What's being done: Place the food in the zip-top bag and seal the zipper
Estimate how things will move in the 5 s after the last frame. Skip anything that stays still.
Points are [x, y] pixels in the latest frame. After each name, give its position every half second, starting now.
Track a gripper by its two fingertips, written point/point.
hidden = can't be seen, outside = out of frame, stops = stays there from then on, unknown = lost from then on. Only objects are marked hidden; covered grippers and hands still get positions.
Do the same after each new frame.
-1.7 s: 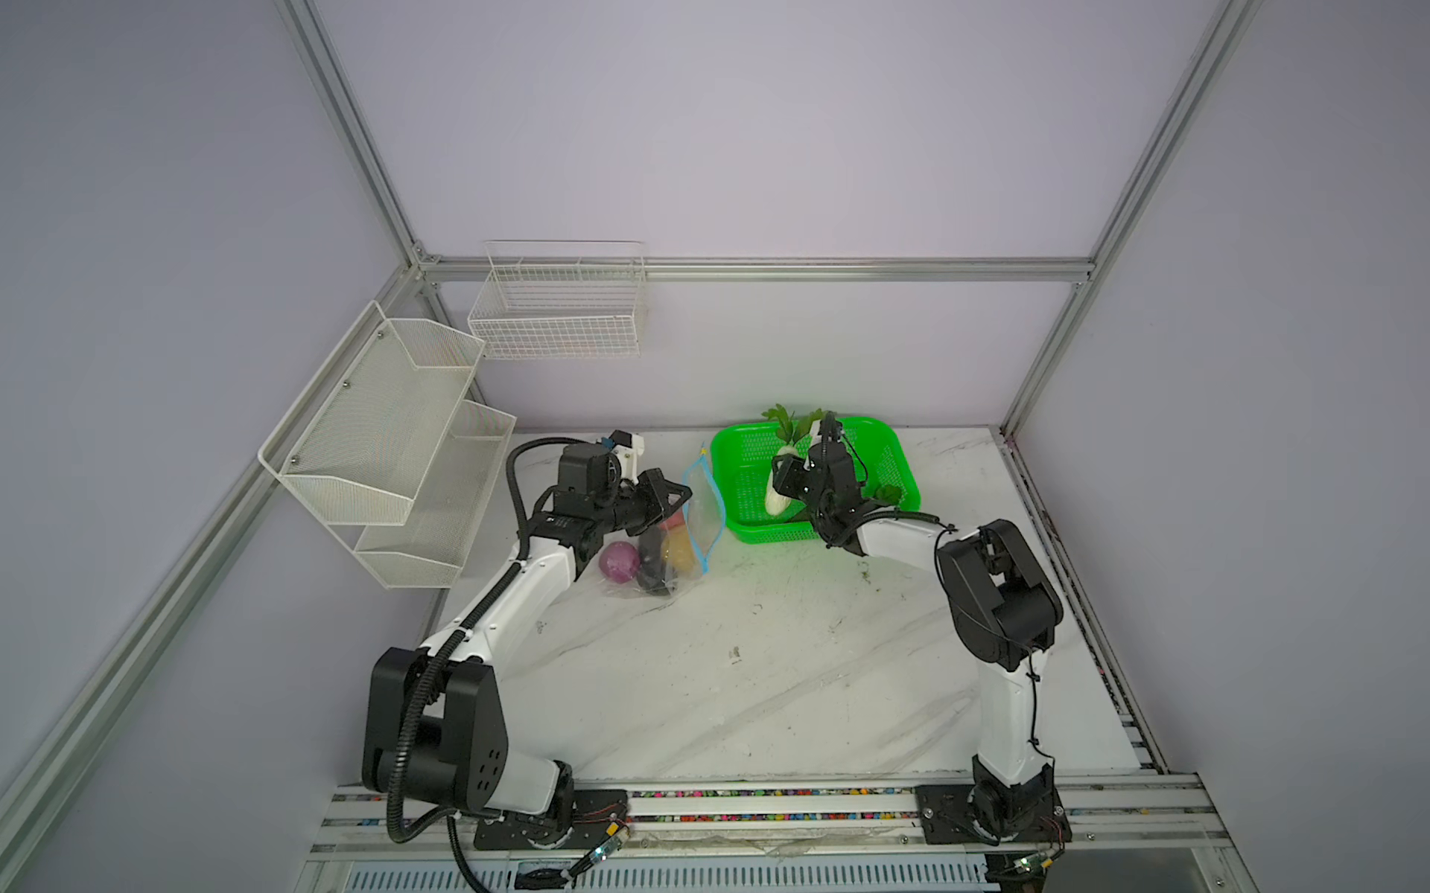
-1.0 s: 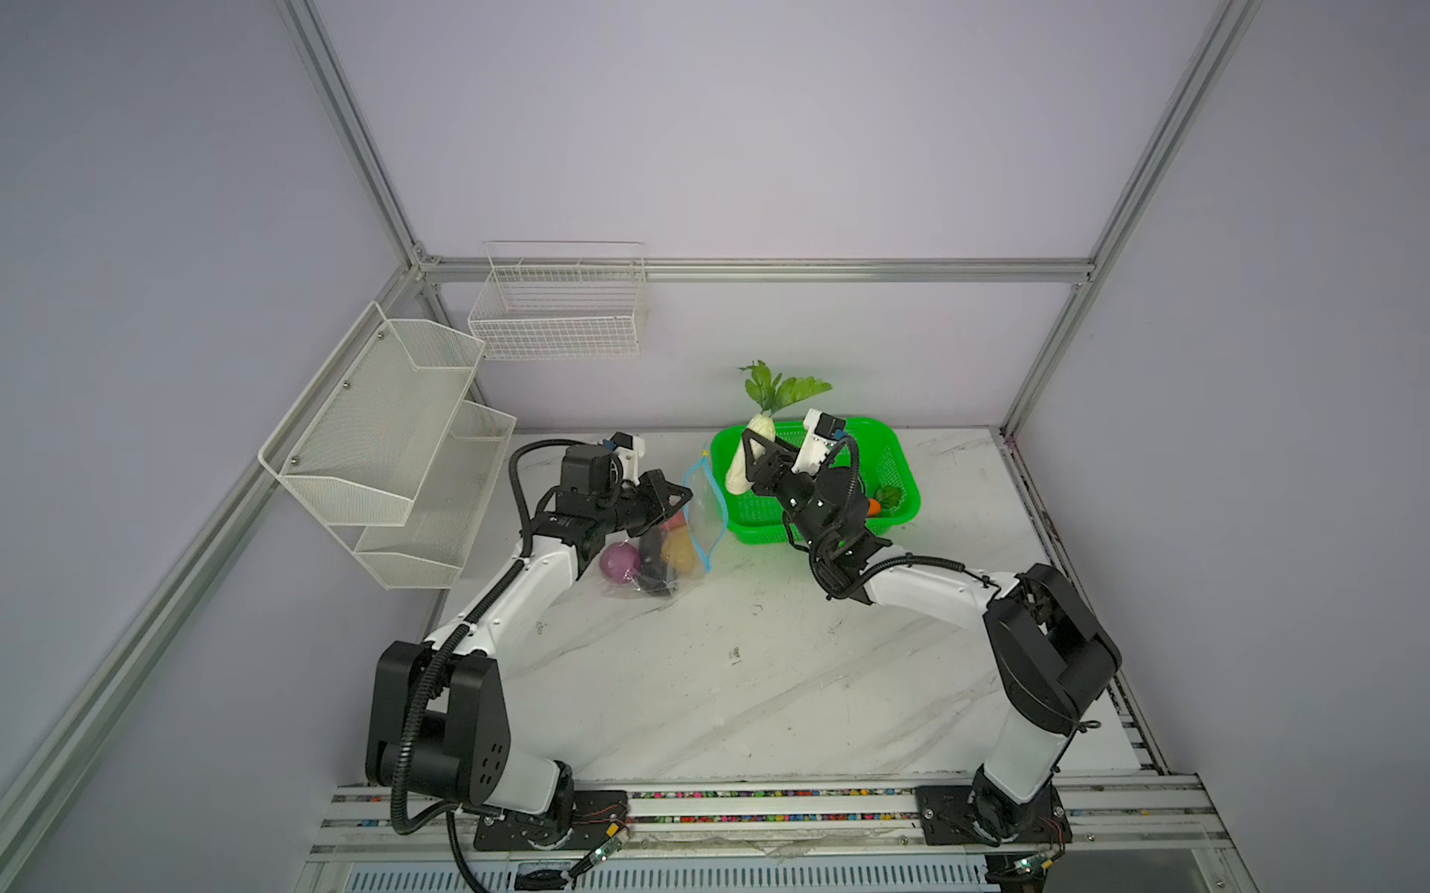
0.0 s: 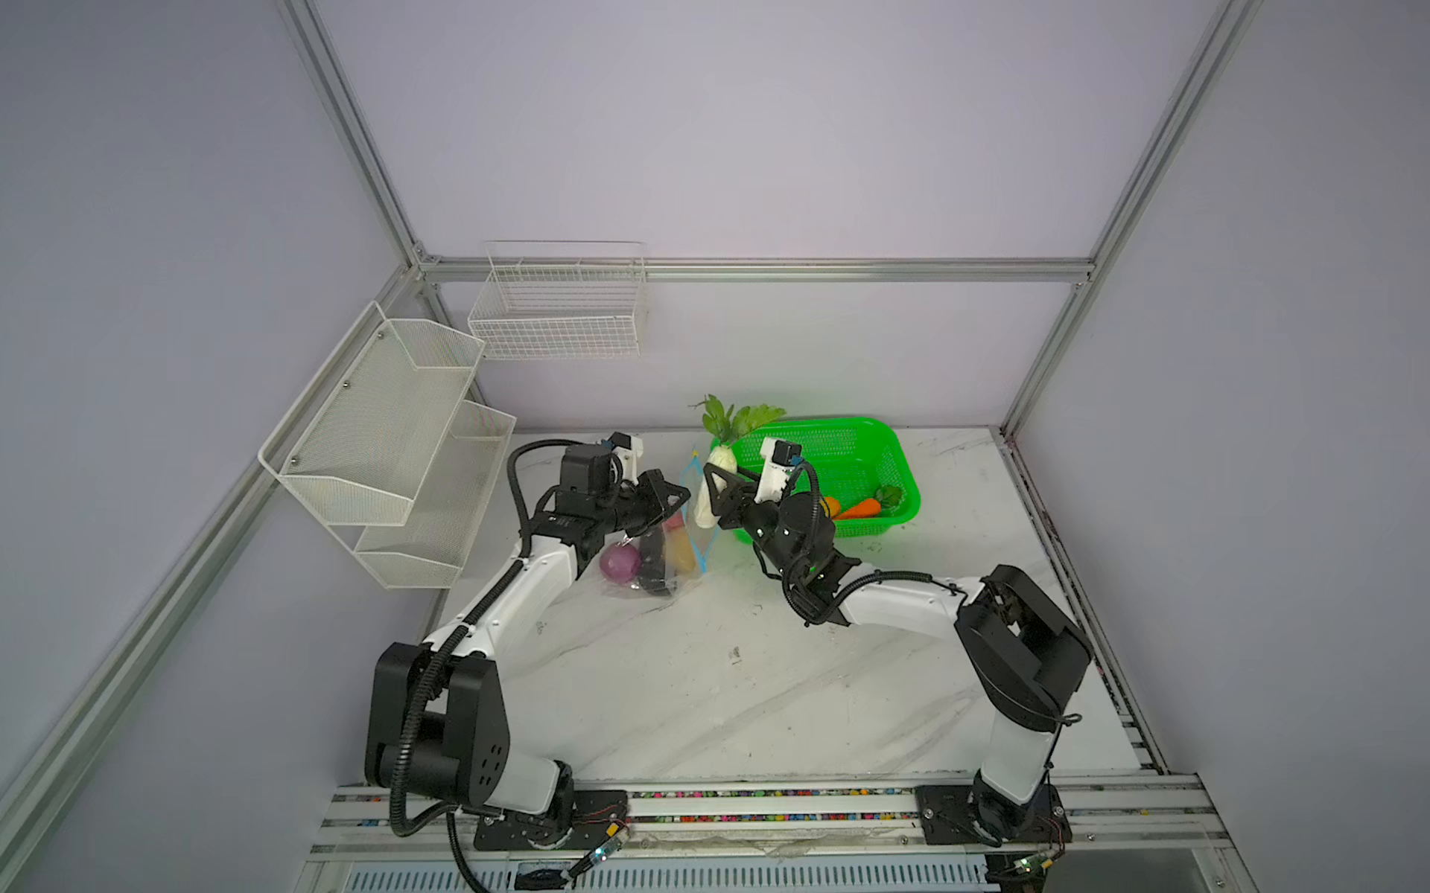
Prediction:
white radish with green leaves: [717, 469] [710, 481] [705, 490] [703, 494] [695, 517] [686, 533] stops
robot's right gripper: [706, 467]/[724, 467] [700, 483]/[717, 480] [693, 490]/[711, 487] [693, 501]/[711, 496] [688, 507]/[712, 500] [686, 507]/[712, 499] [678, 494]/[708, 485] [688, 474]/[722, 466] [731, 463]/[756, 461] [731, 489]/[750, 492] [749, 496]/[767, 500]

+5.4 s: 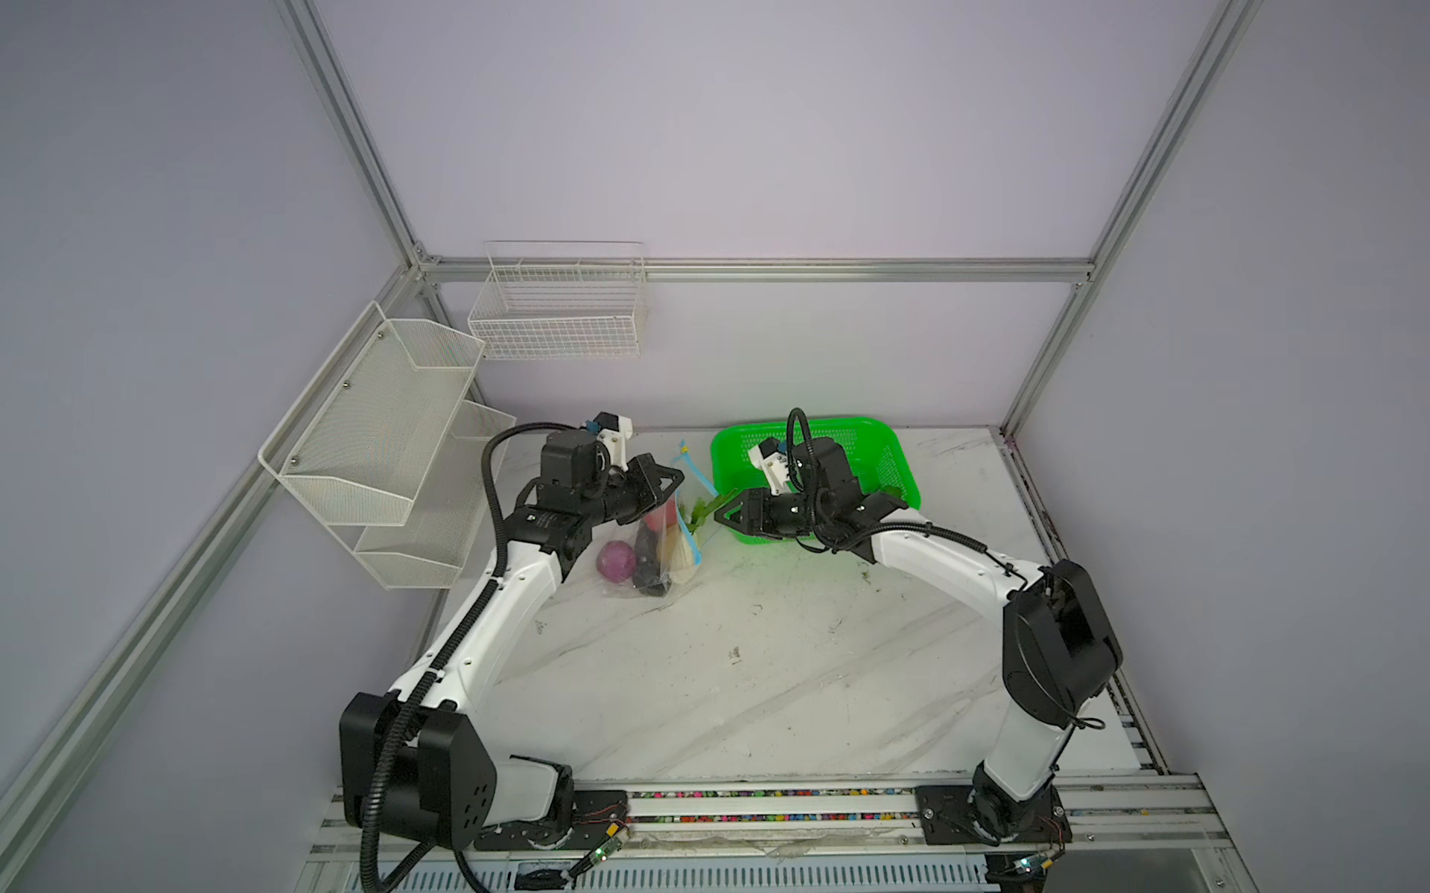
clear zip-top bag: [657, 529] [657, 529] [666, 516] [672, 501] [673, 491] [664, 502] [654, 518] [664, 522] stops
purple onion: [614, 560] [614, 560] [636, 564] [663, 568] [673, 562] [659, 566] [640, 573] stops
dark eggplant: [648, 560] [648, 560] [665, 559] [686, 551] [692, 546] [683, 555] [671, 568] stops
robot's left gripper: [682, 476]/[683, 476] [682, 476]/[683, 476] [678, 465]/[679, 464] [652, 452]/[653, 451] [639, 448]/[639, 447] [635, 450]/[636, 449] [625, 454]/[626, 454] [665, 461]/[666, 461] stops
robot's right gripper: [717, 515]/[732, 518] [715, 509]/[717, 509] [699, 488]/[699, 488] [686, 458]/[687, 459] [686, 445]/[686, 445] [672, 456]/[673, 456] [658, 486]/[659, 486] [680, 496]/[685, 498] [741, 460]/[765, 467] [807, 480]/[837, 487] [810, 501]/[842, 508]

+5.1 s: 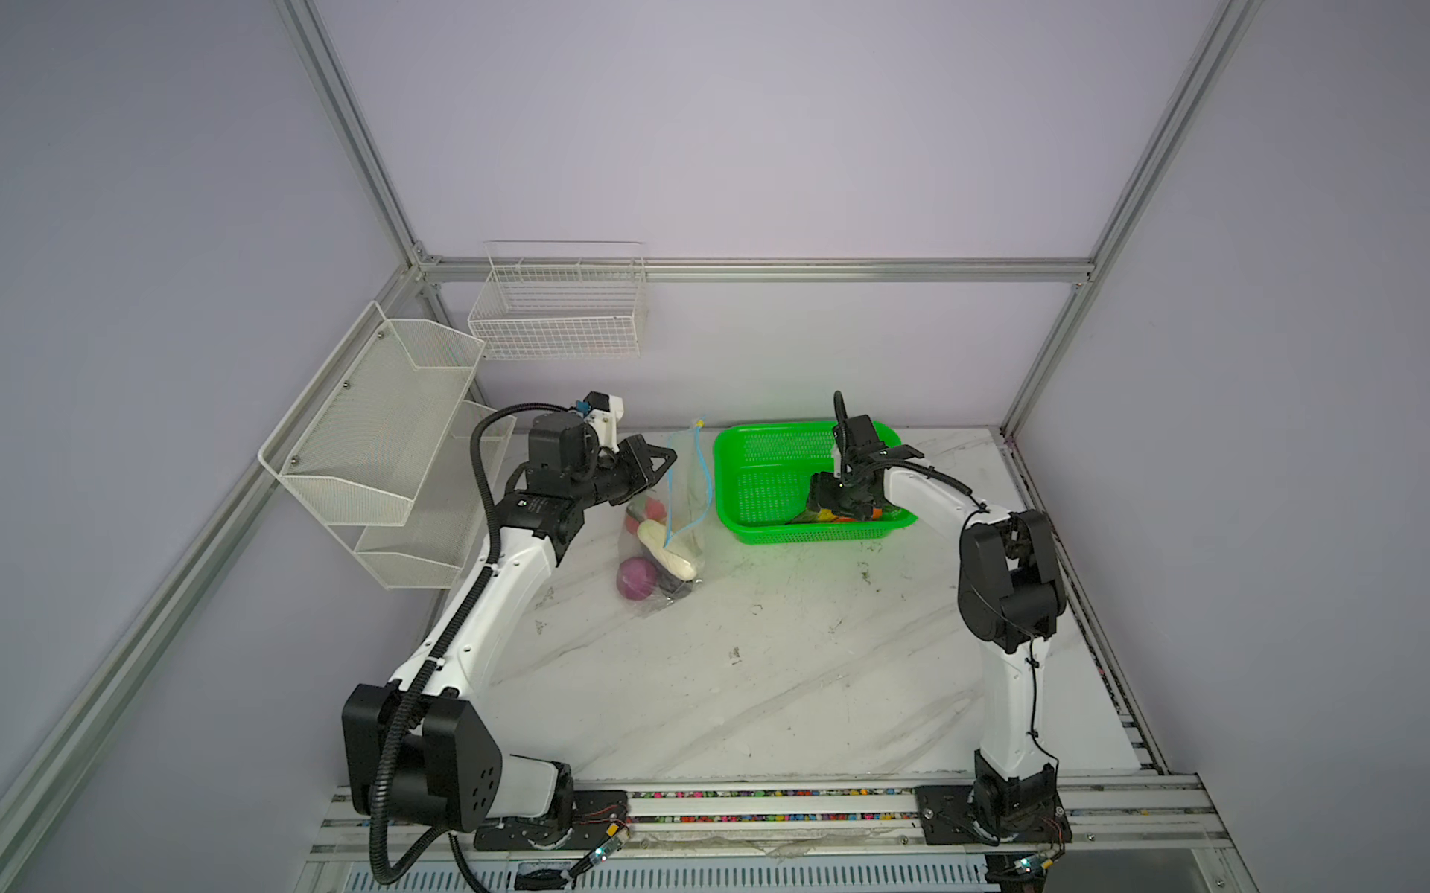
orange-green papaya: [816, 513] [804, 511] [797, 506] stops
robot's right gripper: [809, 503]/[841, 509] [797, 502]/[827, 509] [787, 489]/[814, 497] [791, 482]/[820, 491] [795, 495]/[825, 505] [784, 498]/[813, 509] [778, 503]/[803, 513] [776, 502]/[798, 510] stops

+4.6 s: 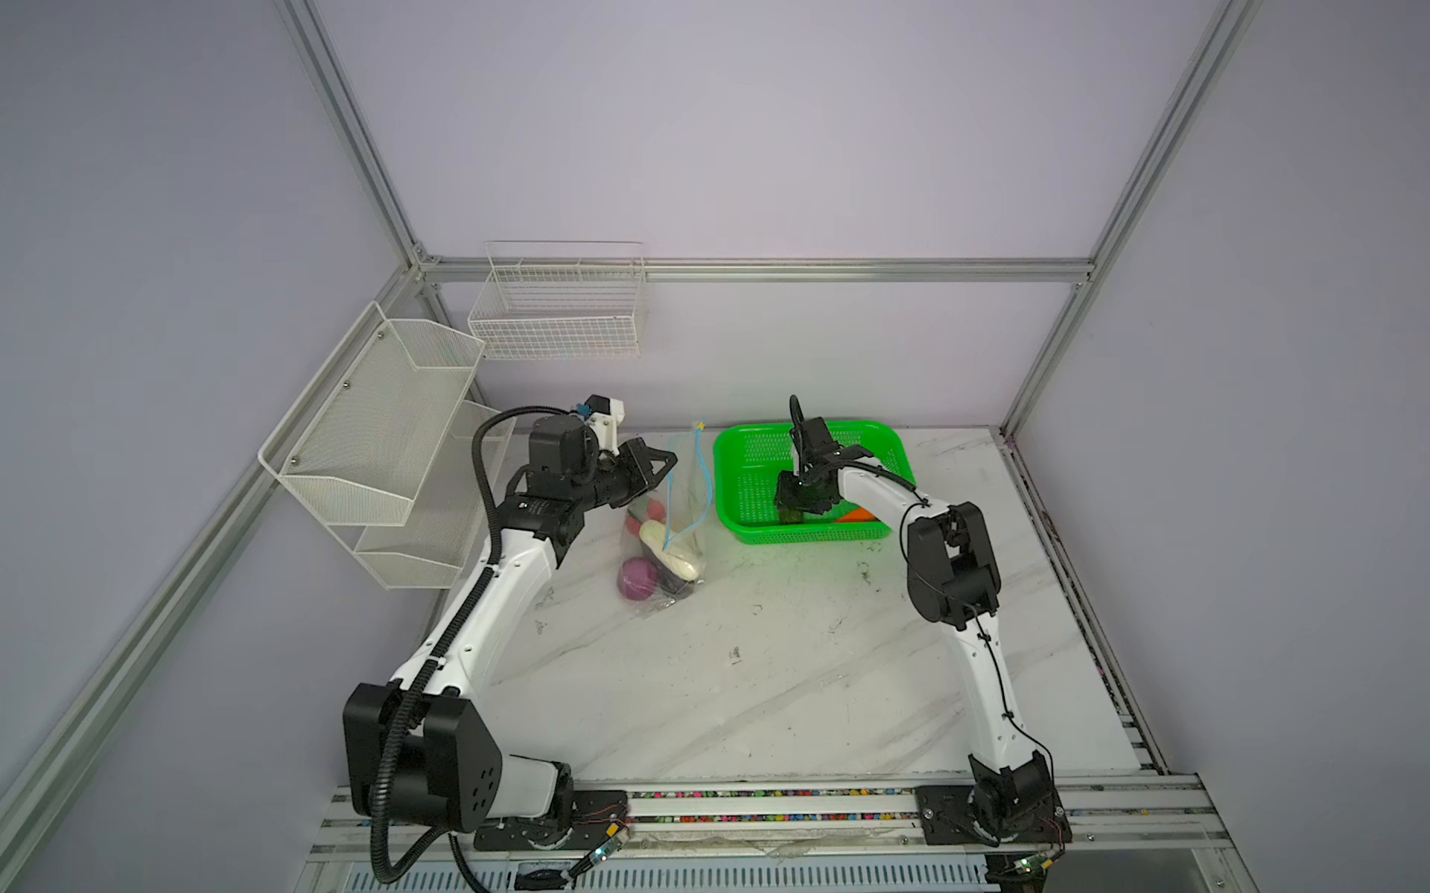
orange-green papaya: [791, 500] [792, 496] [791, 474] [762, 450] [718, 454] [702, 462] [698, 473] [695, 484] stops
robot's right gripper: [777, 501]/[797, 504] [779, 492]/[798, 496] [789, 464]/[807, 470] [748, 431]/[767, 437] [695, 436]/[715, 438] [690, 444]/[711, 445] [681, 463]/[701, 464] [680, 471]/[700, 471] [675, 475]/[696, 474] stops

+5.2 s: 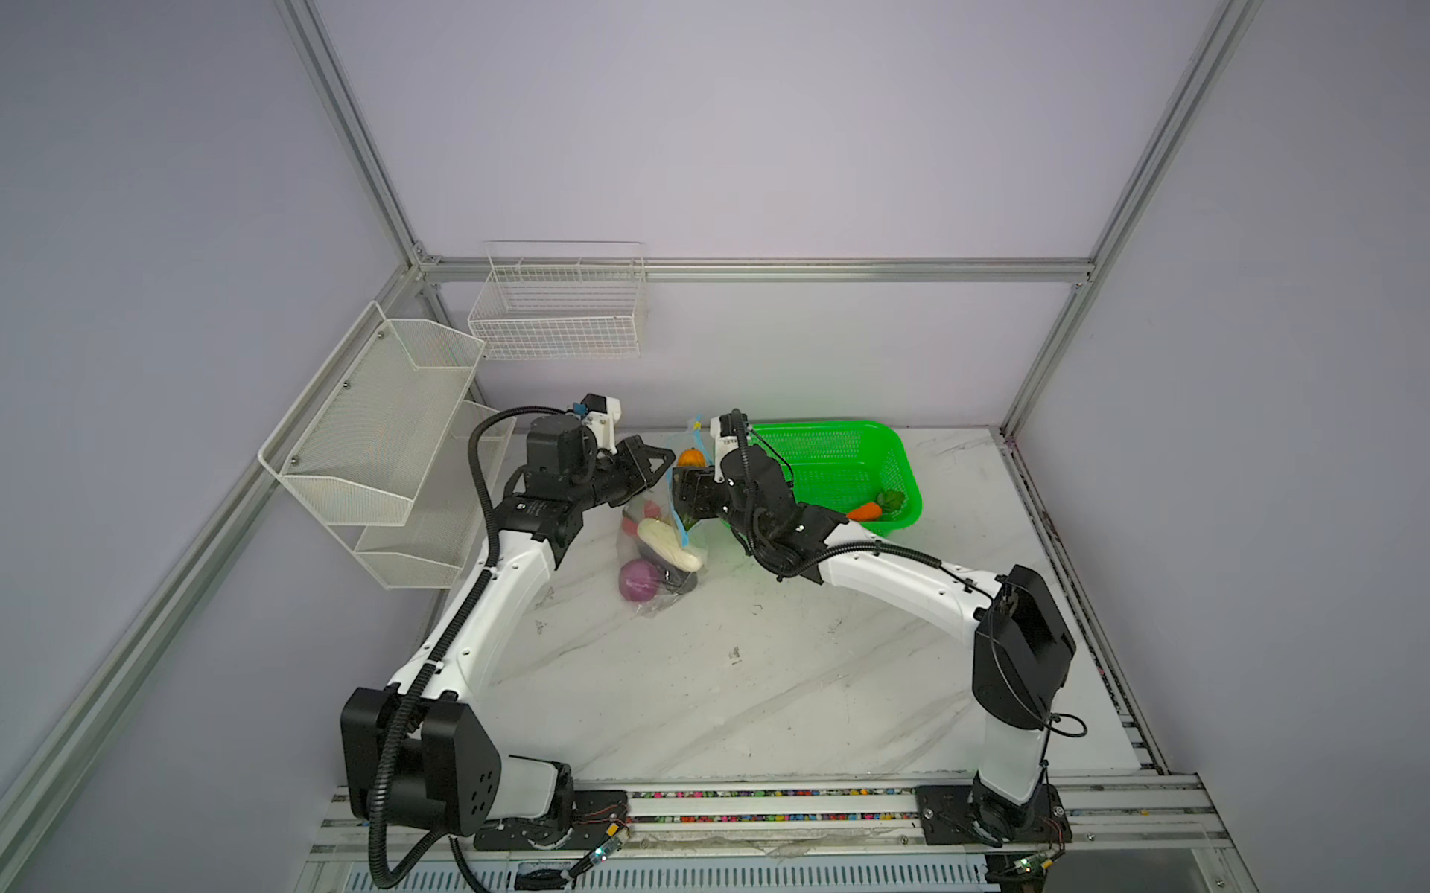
orange-green papaya: [690, 487] [690, 486] [690, 484] [690, 483] [690, 484] [690, 486] [689, 490] [684, 505] [678, 514] [670, 513] [664, 522]
red fruit: [643, 518] [643, 518] [643, 518] [643, 518] [643, 518] [643, 518] [643, 518] [644, 516] [653, 505] stops
robot's left gripper: [674, 456]/[674, 455] [674, 456]/[674, 455] [672, 452]/[672, 451] [671, 450]/[672, 449] [672, 451]/[673, 450] [672, 451]/[673, 451] [671, 454]/[672, 453] [651, 453]/[652, 453] [640, 452]/[641, 451] [616, 449]/[617, 448] [620, 453]/[621, 452]
robot's right gripper: [668, 472]/[707, 471] [670, 472]/[709, 470] [670, 463]/[708, 461] [673, 458]/[709, 456] [721, 450]/[745, 456] [713, 484]/[723, 487] [712, 489]/[713, 489] [706, 477]/[707, 477] [691, 467]/[691, 467] [678, 458]/[679, 459] [674, 466]/[677, 466]

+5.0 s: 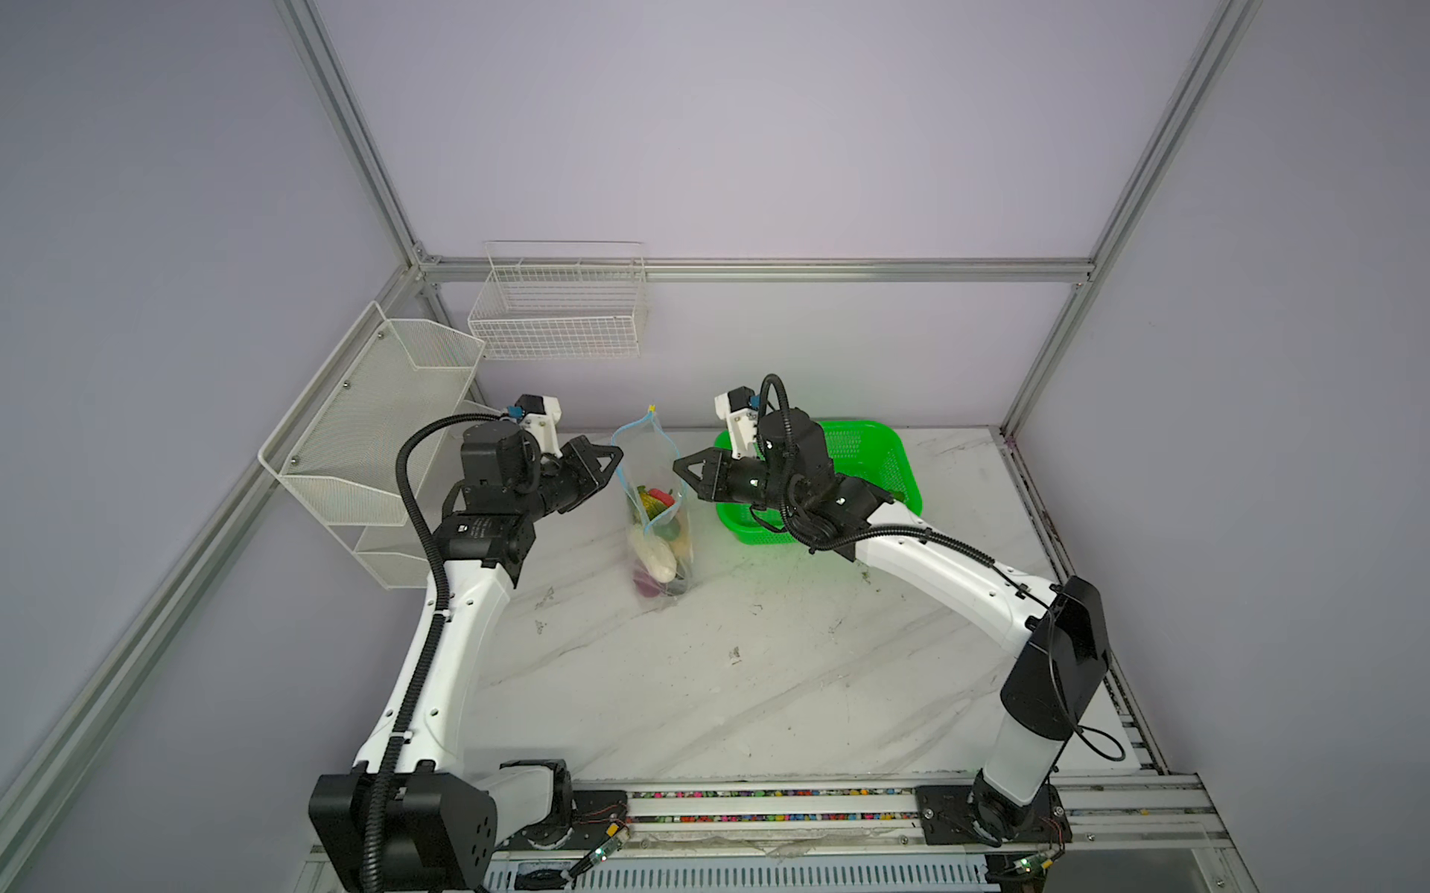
orange carrot: hidden [869, 509] [869, 509] [869, 509] [866, 510] [862, 511] [850, 509] [833, 503] stops
robot's left gripper: [620, 453]/[621, 452] [641, 457]/[642, 456] [657, 462]/[657, 461] [674, 475]/[675, 475] stops
robot's right gripper: [674, 466]/[677, 466] [678, 471]/[694, 473] [788, 465]/[815, 471] [852, 478]/[881, 484] [857, 506]/[889, 511] [851, 508]/[882, 515] [840, 505]/[869, 511] [817, 489]/[845, 495] [830, 480]/[860, 495] stops

